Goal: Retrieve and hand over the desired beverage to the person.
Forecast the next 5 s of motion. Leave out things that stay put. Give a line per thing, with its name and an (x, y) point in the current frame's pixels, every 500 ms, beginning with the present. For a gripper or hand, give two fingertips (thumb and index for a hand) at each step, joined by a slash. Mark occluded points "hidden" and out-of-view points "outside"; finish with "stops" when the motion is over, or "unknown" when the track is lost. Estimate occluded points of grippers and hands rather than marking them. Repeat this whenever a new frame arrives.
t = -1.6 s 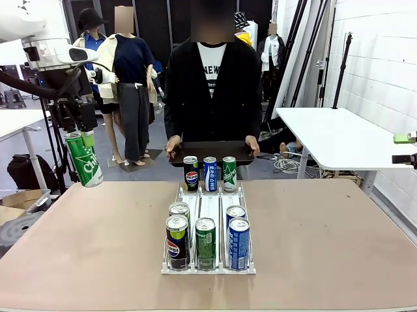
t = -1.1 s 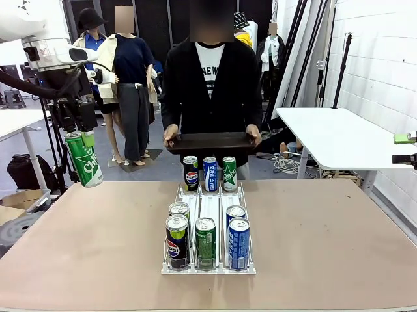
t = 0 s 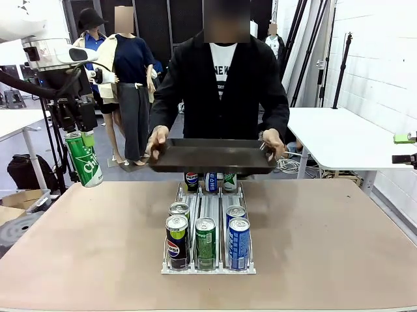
green soda can: (84, 159) (86, 145) (88, 131) (96, 118) (131, 110) (157, 112) (177, 122) (188, 130) (189, 138) (189, 144) (189, 147)
dark brown tray: (212, 156) (211, 162) (211, 167) (210, 171) stops
hand on the left: (160, 141)/(156, 158) (154, 148)/(152, 164) (147, 154)/(148, 171) (141, 159)/(145, 176) (141, 158)/(146, 175) (141, 158)/(146, 175) (140, 159)/(145, 176) (139, 159)/(144, 176) (138, 158)/(142, 175) stops
hand on the right: (274, 144)/(271, 160) (276, 150)/(272, 165) (279, 156)/(273, 171) (281, 161)/(274, 175) (282, 161)/(275, 175) stops
robot's left gripper: (90, 146)/(78, 145) (90, 146)/(78, 145) (92, 129)/(78, 128) (100, 103)/(86, 101) (136, 94)/(123, 91) (168, 99)/(154, 96) (191, 110)/(177, 106) (199, 122)/(186, 118) (202, 131)/(189, 126) (198, 136)/(185, 131) (198, 137)/(185, 133)

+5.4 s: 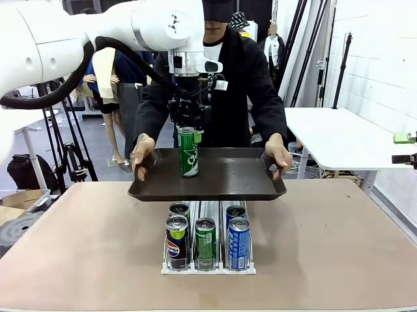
green soda can: (188, 151) (187, 150) (187, 150) (187, 149) (188, 148) (188, 146) (189, 145) (190, 143) (194, 115) (199, 103) (202, 119)
dark brown tray: (208, 174) (208, 172) (207, 172) (207, 171) (207, 169) (208, 168) (208, 166) (208, 164) (212, 135) (214, 118) (214, 132)
hand on the left: (137, 162)/(142, 179) (137, 161)/(141, 178) (137, 161)/(141, 178) (137, 159)/(142, 176) (138, 157)/(143, 175) (139, 156)/(144, 173) (140, 154)/(145, 171) (141, 152)/(145, 169) (150, 123)/(153, 137) (163, 112)/(167, 121) (175, 124)/(174, 135)
hand on the right: (283, 165)/(274, 179) (283, 162)/(274, 177) (282, 162)/(273, 176) (281, 161)/(273, 175) (281, 160)/(272, 174) (281, 158)/(272, 173) (280, 157)/(273, 171) (280, 155)/(273, 170) (270, 127)/(269, 137) (262, 109)/(262, 119) (253, 128)/(256, 135)
robot's left gripper: (197, 143)/(184, 138) (197, 140)/(183, 135) (193, 121)/(170, 115) (191, 120)/(169, 114) (192, 120)/(169, 115) (192, 120)/(169, 115) (192, 120)/(169, 115) (168, 107)/(147, 107) (127, 107)/(112, 119) (75, 116)/(67, 138) (66, 133)/(65, 161)

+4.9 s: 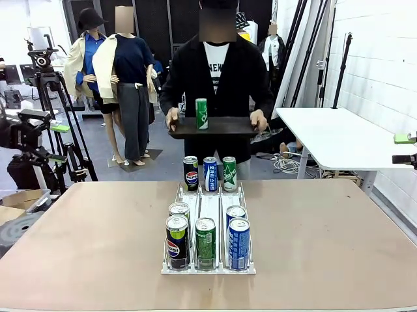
green soda can: (202, 114) (202, 140) (205, 146) (206, 148) hidden hidden hidden hidden (206, 148) stops
dark brown tray: (214, 127) (213, 153) (214, 159) stops
blue Pocari Sweat can: (210, 174) (210, 174) (210, 174) (210, 174) (210, 173) (210, 146) (210, 130) (209, 115) (208, 102) stops
hand on the left: (174, 118)/(174, 130) (178, 145)/(175, 155) (181, 145)/(167, 158) (220, 166)/(203, 175) (219, 170)/(203, 180) (219, 144)/(204, 157) (219, 129)/(203, 140) (218, 113)/(203, 123) (218, 101)/(203, 110) (218, 101)/(203, 110) (217, 104)/(202, 113)
hand on the right: (254, 123)/(257, 130) (251, 150)/(251, 156) (252, 158)/(253, 163) stops
robot's left gripper: (69, 132)/(66, 158) (66, 138)/(66, 166) (66, 144)/(67, 171) (69, 147)/(69, 174) stops

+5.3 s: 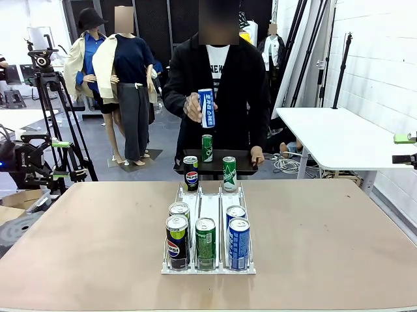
blue Pocari Sweat can: (207, 108) (209, 143) (211, 171) stops
hand on the left: (216, 107)/(201, 116) (218, 141)/(203, 150) (220, 168)/(204, 177) (214, 166)/(200, 176) (185, 150)/(179, 160) (171, 154)/(173, 162) (167, 154)/(170, 162) (167, 154)/(170, 162) (167, 152)/(172, 159) stops
hand on the right: (254, 161)/(255, 165) (254, 160)/(255, 165) (255, 160)/(256, 165) (256, 160)/(257, 165) (256, 160)/(257, 165) (250, 159)/(252, 164) (247, 158)/(250, 163) (248, 159)/(250, 163) (251, 154)/(250, 161) (253, 152)/(251, 160) (254, 152)/(251, 159)
robot's right gripper: (393, 160)/(395, 140) (393, 160)/(395, 140) (392, 160)/(395, 140) (393, 160)/(395, 140) (392, 160)/(395, 140) (387, 156)/(389, 136) (369, 150)/(370, 132) (344, 151)/(342, 137) (323, 152)/(315, 142) (294, 164)/(280, 161) (269, 181)/(251, 184)

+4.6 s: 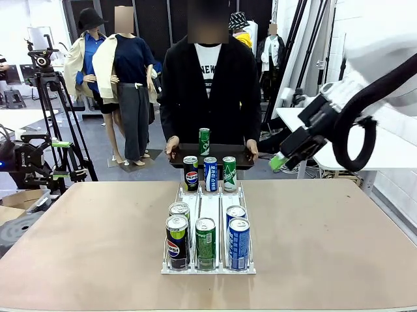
robot's right gripper: (288, 168)/(273, 166) (266, 183)/(248, 188) (254, 187)/(234, 198) (248, 194)/(226, 209) (244, 199)/(220, 212) (247, 204)/(221, 216) (250, 211)/(224, 223) (255, 217)/(228, 228) (253, 220)/(227, 232) (253, 225)/(227, 236) (252, 228)/(227, 239)

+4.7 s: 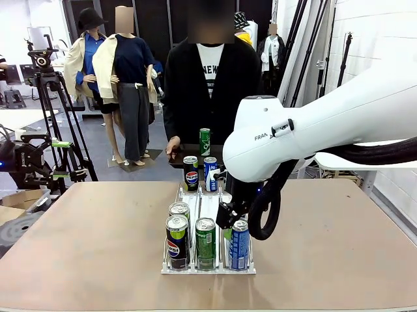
blue Pocari Sweat can: (238, 244) (239, 243) (239, 243) (239, 243) (240, 241) (244, 226) (255, 207) (273, 184) (299, 173) (333, 170) (352, 169)
blue Pocari Sweat can: (236, 231) (236, 231) (236, 231) (236, 231) (236, 232) (237, 239) (238, 244) stops
robot's right gripper: (253, 227)/(227, 237) (249, 230)/(228, 239) (246, 232)/(230, 239) (246, 232)/(230, 239) (245, 231)/(230, 238) (252, 213)/(237, 221) (257, 191)/(242, 200) (269, 168)/(254, 177) (319, 154)/(305, 163) (351, 156)/(339, 164) (357, 156)/(346, 163)

